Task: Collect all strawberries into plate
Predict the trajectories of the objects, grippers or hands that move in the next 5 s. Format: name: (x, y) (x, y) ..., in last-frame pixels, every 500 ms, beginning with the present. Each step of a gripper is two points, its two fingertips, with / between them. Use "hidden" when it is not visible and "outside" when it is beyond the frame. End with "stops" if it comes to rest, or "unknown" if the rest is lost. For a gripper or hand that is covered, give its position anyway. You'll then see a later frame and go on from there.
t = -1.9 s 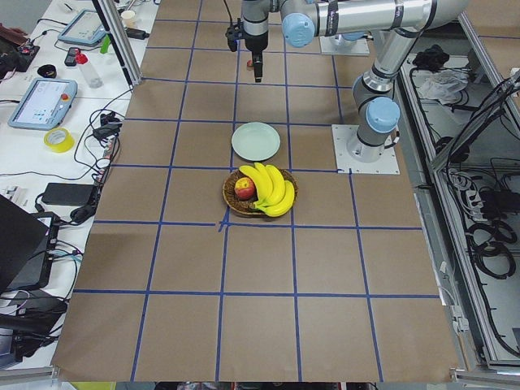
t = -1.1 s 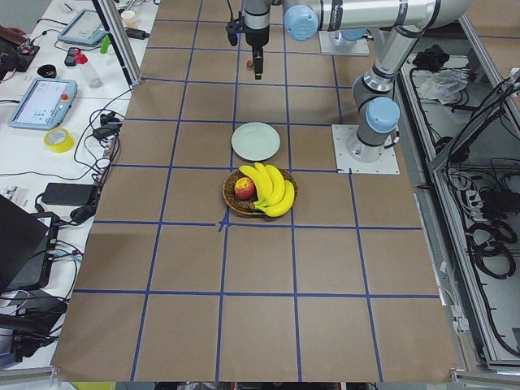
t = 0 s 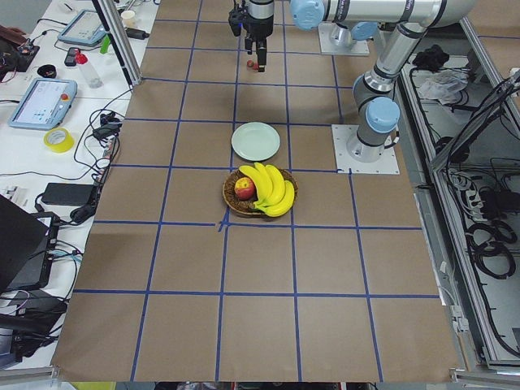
red strawberry: (255, 67) (255, 67) (254, 67) (254, 67) (253, 67) (252, 76) (252, 86) (253, 95) (254, 101) stops
robot's right gripper: (251, 56)/(255, 44) (255, 69)/(259, 57) (255, 73)/(258, 63) (255, 71)/(257, 66) (253, 72)/(255, 68) (252, 78)/(254, 75) (249, 95)/(251, 91) (253, 102)/(255, 98) (254, 102)/(256, 95) (241, 84)/(247, 73) (238, 63)/(243, 52)

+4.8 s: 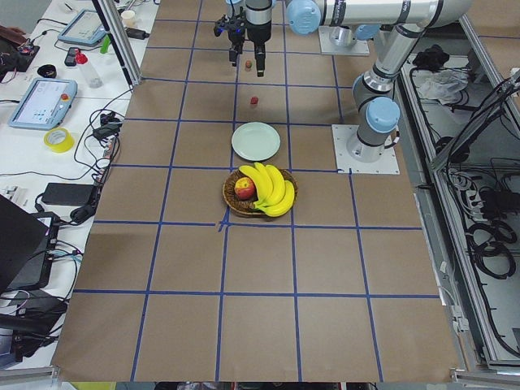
red strawberry: (249, 64) (248, 65) (248, 65) (247, 70) (247, 79) (249, 87) (253, 93) stops
robot's right gripper: (235, 69)/(241, 57) (244, 66)/(249, 55) (248, 71)/(252, 63) (248, 69)/(250, 66) (242, 77)/(244, 73) (250, 95)/(252, 91) (252, 98)/(255, 92) (245, 82)/(249, 72) (237, 49)/(240, 39) (241, 33)/(240, 24) (252, 36)/(249, 27)

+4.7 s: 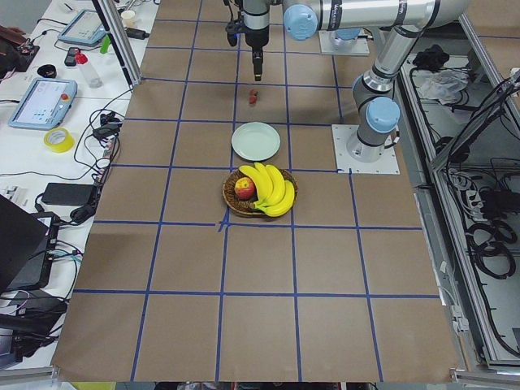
dark red strawberry: hidden hidden hidden hidden hidden hidden (240, 71) (244, 82) (247, 90) (247, 93) (247, 95)
robot's right gripper: (246, 32)/(244, 23) (254, 37)/(251, 28) (255, 38)/(252, 30) (255, 36)/(254, 32) (246, 31)/(246, 28) (237, 48)/(237, 45) (237, 78)/(238, 75) (243, 92)/(243, 88) (246, 95)/(247, 91) (247, 96)/(247, 93) (244, 94)/(246, 85)

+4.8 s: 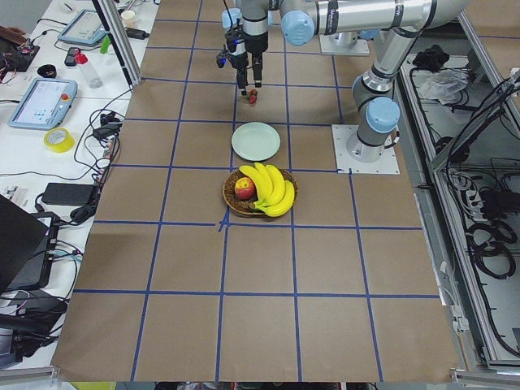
robot's left gripper: (259, 88)/(258, 73) (257, 88)/(256, 72) (253, 87)/(252, 72) (246, 88)/(246, 71) (244, 95)/(245, 78) (246, 98)/(248, 82) (247, 103)/(252, 87) (246, 108)/(253, 93) (248, 107)/(254, 95) (251, 103)/(252, 100) (248, 98)/(248, 98)
robot's right gripper: (246, 96)/(247, 89) (242, 79)/(243, 70) (241, 32)/(241, 22) (243, 6)/outside outside outside outside outside stops

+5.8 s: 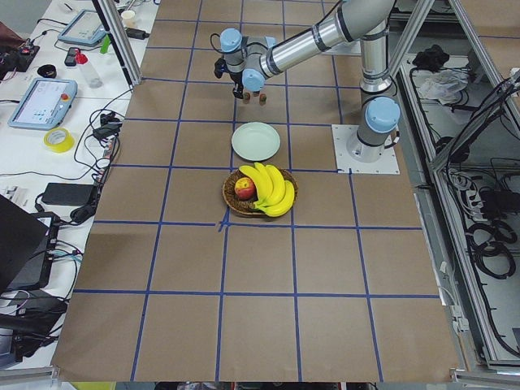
dark red strawberry: (246, 96) (246, 96) hidden hidden hidden hidden hidden (250, 131) (258, 138) (267, 147) (269, 149)
robot's left gripper: (241, 99)/(244, 88) (244, 102)/(240, 86) (247, 102)/(241, 88) (249, 101)/(246, 93) (248, 99)/(245, 93) (238, 93)/(235, 88) (233, 107)/(232, 101) (252, 133)/(251, 127) (255, 144)/(254, 138) (253, 145)/(251, 128) (249, 120)/(249, 104)

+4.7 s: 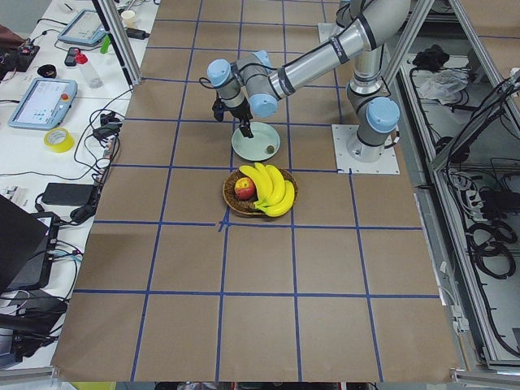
red strawberry: hidden (262, 97) (262, 97) (262, 97) (262, 97) (262, 97) (262, 97) (255, 93) (257, 111) (260, 134) (263, 154)
robot's left gripper: (252, 139)/(251, 122) (250, 111)/(249, 95) (254, 101)/(255, 85) (256, 101)/(258, 85) (259, 103)/(262, 88) (262, 105)/(265, 90) (263, 102)/(264, 96) (255, 97)/(256, 91) (245, 114)/(245, 109) (251, 140)/(251, 135) (254, 145)/(254, 133)

